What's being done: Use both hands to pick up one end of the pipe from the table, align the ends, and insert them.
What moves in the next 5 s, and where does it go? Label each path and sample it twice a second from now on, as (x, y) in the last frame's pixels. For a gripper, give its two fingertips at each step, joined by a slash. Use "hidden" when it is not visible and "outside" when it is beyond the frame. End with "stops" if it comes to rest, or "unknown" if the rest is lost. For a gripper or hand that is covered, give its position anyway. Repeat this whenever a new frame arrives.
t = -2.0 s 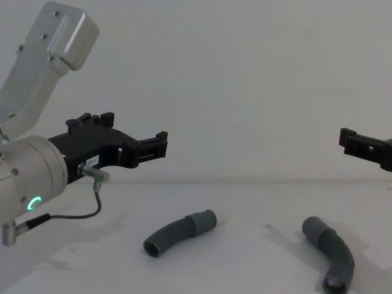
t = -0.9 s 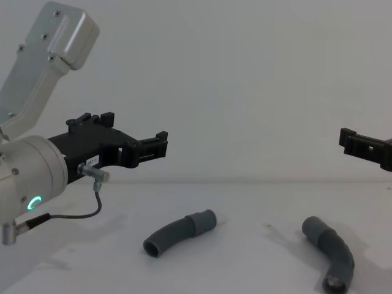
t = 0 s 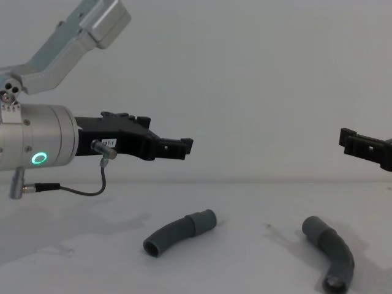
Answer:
left gripper: (188, 147)/(145, 124) (189, 172)/(151, 148) (198, 190)/(160, 167) (202, 210)/(164, 184) (205, 220)/(168, 194) (207, 227)/(171, 200) (208, 230)/(174, 206) (209, 233)/(177, 211) (203, 230)/(184, 216) (201, 228)/(187, 217) (201, 228)/(187, 217)
right gripper: (344, 138)/(391, 130) (344, 138)/(391, 130) (344, 138)/(391, 130) (344, 138)/(391, 130) (344, 138)/(391, 130) (344, 138)/(391, 130) (344, 138)/(391, 130) (344, 138)/(391, 130) (344, 138)/(391, 130) (338, 147)/(391, 139) (328, 172)/(383, 162)

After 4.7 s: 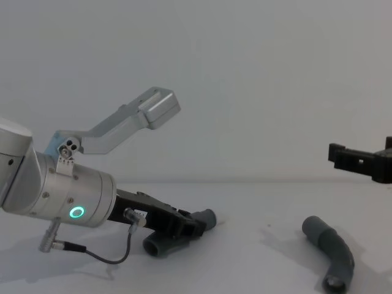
gray hose with white connector: (184, 230) (184, 230) (184, 230) (184, 230) (184, 230) (184, 230) (184, 230) (184, 230) (185, 227) (186, 211) (187, 195)
gray corrugated hose: (333, 252) (333, 252) (333, 252) (333, 252) (334, 252) (335, 252) (337, 252) (340, 251) (341, 244) (339, 226) (336, 208)
left gripper: (201, 228)/(187, 217) (201, 228)/(187, 217) (201, 228)/(187, 217) (201, 228)/(187, 217) (201, 228)/(187, 217) (201, 228)/(187, 217) (201, 228)/(187, 217) (201, 228)/(187, 217) (201, 226)/(187, 214) (203, 211)/(189, 199) (204, 196)/(190, 184)
right gripper: (333, 153)/(390, 145) (324, 185)/(379, 173) (314, 216)/(368, 201) (313, 231)/(366, 216) (313, 242)/(365, 227) (313, 253)/(364, 238) (315, 255)/(363, 242) (321, 253)/(356, 243) (330, 246)/(349, 238) (325, 226)/(345, 217) (320, 206)/(341, 197)

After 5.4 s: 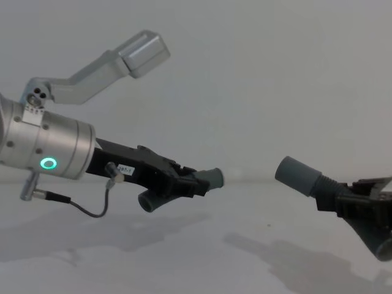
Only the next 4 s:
gray hose with white connector: (187, 186) (187, 178) (188, 171) (194, 172) (199, 176) (202, 176) (203, 174) (202, 177) (200, 183)
gray corrugated hose: (339, 204) (352, 203) (363, 207) (361, 211) (356, 205) (350, 203) (345, 200) (341, 198) (339, 197)
left gripper: (204, 188)/(192, 175) (201, 182)/(193, 167) (201, 176)/(195, 158) (206, 177)/(202, 158) (212, 182)/(207, 162) (214, 181)/(209, 161) (215, 179)/(210, 160) (214, 183)/(210, 164) (212, 189)/(209, 169)
right gripper: (323, 202)/(342, 190) (341, 209)/(356, 195) (351, 215)/(365, 200) (349, 219)/(363, 204) (343, 211)/(357, 197) (337, 208)/(351, 195) (331, 205)/(345, 192) (327, 202)/(341, 189) (324, 201)/(339, 187)

